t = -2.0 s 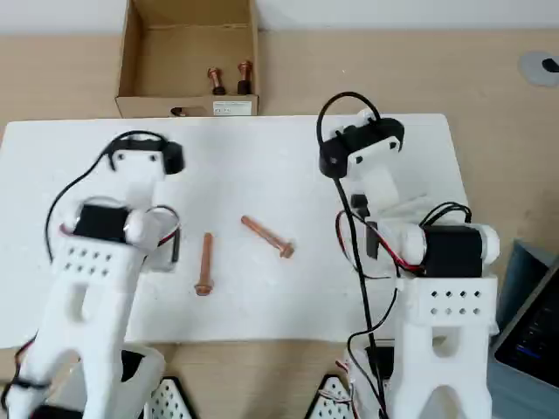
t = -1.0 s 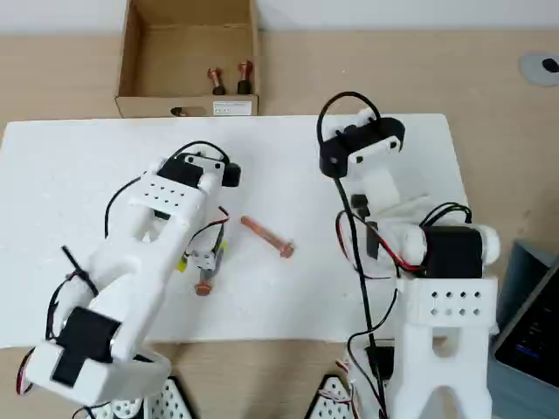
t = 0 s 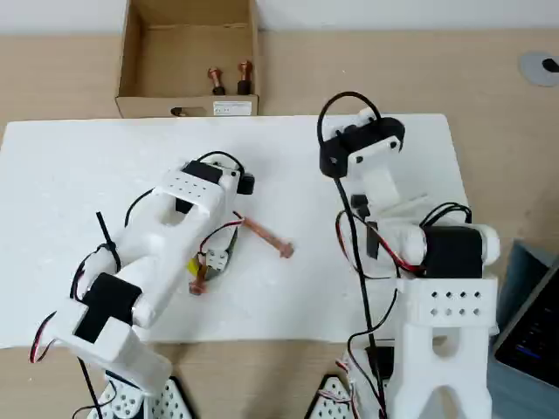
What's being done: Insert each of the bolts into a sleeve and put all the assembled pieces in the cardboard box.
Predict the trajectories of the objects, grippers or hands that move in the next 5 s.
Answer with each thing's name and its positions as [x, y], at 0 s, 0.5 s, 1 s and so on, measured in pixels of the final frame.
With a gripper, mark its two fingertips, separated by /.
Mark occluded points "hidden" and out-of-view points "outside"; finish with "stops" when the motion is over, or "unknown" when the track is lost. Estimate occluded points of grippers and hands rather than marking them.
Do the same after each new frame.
copper bolt: [203, 264] [173, 223] [136, 227] [114, 229] [113, 228] [113, 228] [112, 227] [107, 223] [100, 217] [86, 212] [82, 211]
left gripper: [194, 268]/[208, 271] [167, 230]/[180, 228] [125, 225]/[137, 219] [100, 222]/[112, 214] [100, 223]/[112, 214] [101, 227]/[114, 217] [103, 231]/[115, 220] [101, 229]/[110, 217] [97, 223]/[101, 210] [87, 219]/[87, 205] [82, 219]/[83, 203]

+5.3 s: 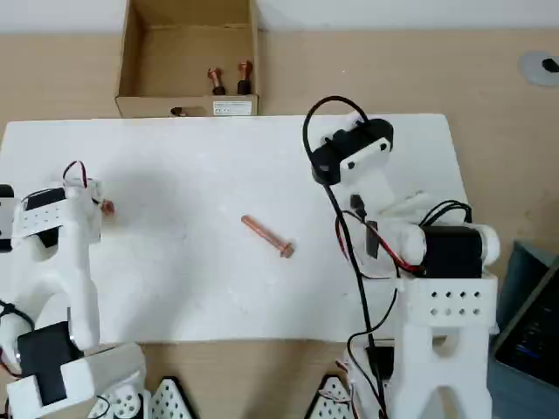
copper bolt: [81, 210] [82, 209] [82, 209] [82, 208] [83, 208] [83, 209] [88, 206] [99, 197] [109, 188] [116, 190] [121, 200]
left gripper: [82, 220]/[83, 202] [82, 212]/[86, 202] [82, 204]/[90, 203] [82, 196]/[93, 203] [86, 195]/[97, 205] [91, 194]/[102, 206] [96, 190]/[107, 203] [103, 182]/[116, 192] [111, 174]/[125, 181] [114, 177]/[129, 181] [114, 189]/[130, 189]
right gripper: [374, 219]/[391, 210] [373, 219]/[390, 211] [372, 220]/[390, 211] [371, 220]/[389, 211] [371, 220]/[389, 211] [371, 220]/[389, 211] [373, 220]/[390, 211] [376, 219]/[394, 210] [379, 218]/[398, 210] [383, 208]/[403, 201] [388, 190]/[409, 188]

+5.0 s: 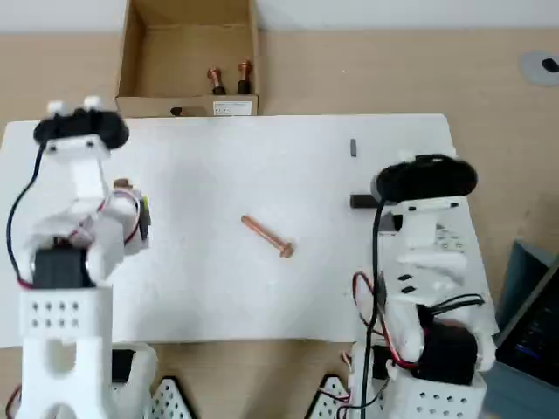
copper bolt: [121, 200] [121, 210] [144, 212] [167, 213] [190, 214] [190, 218] [195, 222] [204, 229] [217, 238] [228, 245] [237, 246]
left gripper: [114, 189]/[130, 189] [110, 203]/[128, 196] [129, 204]/[147, 196] [148, 205]/[167, 196] [168, 205]/[186, 196] [168, 208]/[187, 198] [172, 212]/[191, 203] [180, 218]/[205, 209] [193, 226]/[227, 218] [194, 224]/[228, 219] [178, 208]/[196, 209]
right gripper: [388, 190]/[409, 188] [317, 203]/[337, 195] [286, 222]/[304, 211] [254, 241]/[271, 228] [223, 260]/[238, 244] [221, 258]/[236, 243] [221, 258]/[236, 243] [221, 258]/[236, 242] [221, 258]/[236, 242] [224, 257]/[239, 241] [230, 256]/[245, 240]

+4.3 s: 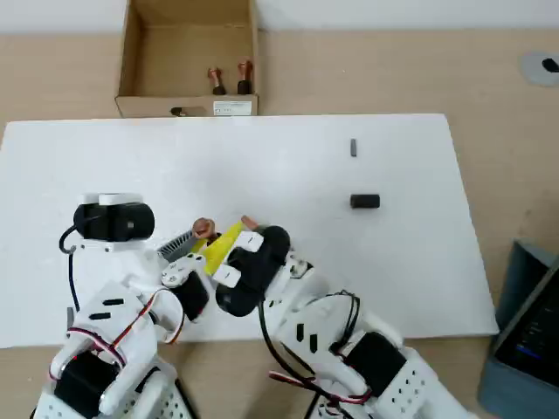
copper bolt: [224, 244] [233, 245] [251, 240] [295, 206] [288, 160] [256, 103] [236, 80] [226, 89] stops
black sleeve: [226, 249] [233, 248] [251, 241] [296, 216] hidden hidden hidden hidden hidden [231, 81] [231, 81]
copper bolt with black sleeve: [218, 89] [218, 89] [218, 89] [218, 89] [218, 89] [218, 89] [218, 89] [218, 91] [199, 97] [193, 99] [192, 99]
left gripper: [200, 230]/[240, 223] [184, 214]/[209, 213] [158, 203]/[169, 205] [105, 216]/[115, 214] [122, 248]/[132, 247] stops
right gripper: [221, 258]/[236, 242] [228, 257]/[243, 241] [244, 249]/[260, 234] [287, 213]/[307, 203] [281, 167]/[300, 158] [250, 108]/[266, 99] [230, 84]/[244, 75] [221, 93]/[234, 85] [220, 94]/[243, 79] [247, 90]/[270, 76] [286, 96]/[308, 83]

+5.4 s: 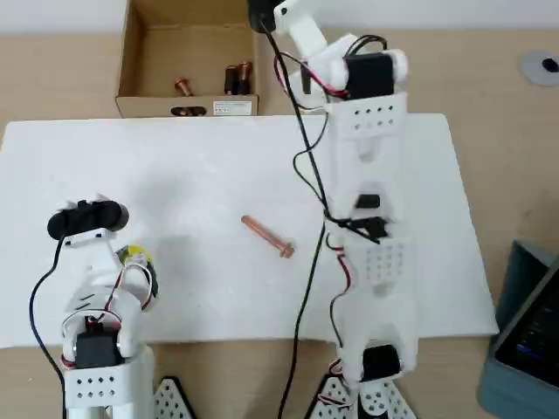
left gripper: [122, 248]/[132, 247] [122, 248]/[132, 247] [122, 248]/[132, 247] [122, 248]/[132, 247] [122, 248]/[132, 247] [122, 248]/[132, 247] [122, 248]/[132, 247] [122, 248]/[132, 247] [119, 243]/[129, 242] [112, 231]/[122, 230] [107, 212]/[118, 211]
right gripper: [318, 104]/[340, 91] [336, 139]/[353, 121] [355, 174]/[365, 151] [369, 203]/[375, 177] [366, 208]/[370, 183] [363, 208]/[366, 189] [359, 191]/[364, 175] [364, 173]/[376, 162] [375, 176]/[394, 172] [385, 204]/[404, 201] [392, 228]/[412, 226]

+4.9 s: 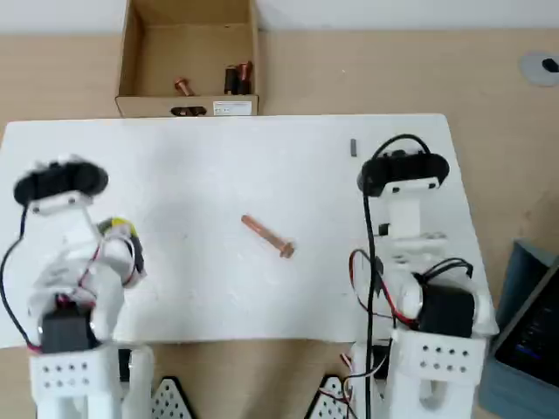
copper bolt: [268, 237] [268, 237] [268, 237] [268, 237] [268, 237] [268, 237] [268, 237] [268, 237] [266, 234] [245, 211] [218, 182]
left gripper: [107, 222]/[117, 220] [125, 190]/[134, 191] [174, 194]/[183, 198] [209, 202]/[214, 211] [225, 207]/[225, 225] [245, 211]/[240, 233] [268, 221]/[261, 241] [283, 234]/[274, 252] [281, 238]/[275, 251] [262, 216]/[257, 230] [236, 188]/[232, 201]
right gripper: [392, 227]/[412, 225] [392, 229]/[412, 227] [395, 230]/[415, 228] [397, 230]/[417, 228] [406, 231]/[426, 230] [421, 233]/[441, 235] [427, 236]/[448, 238] [428, 237]/[448, 239] [428, 236]/[448, 239] [427, 235]/[447, 237] [425, 234]/[445, 236]

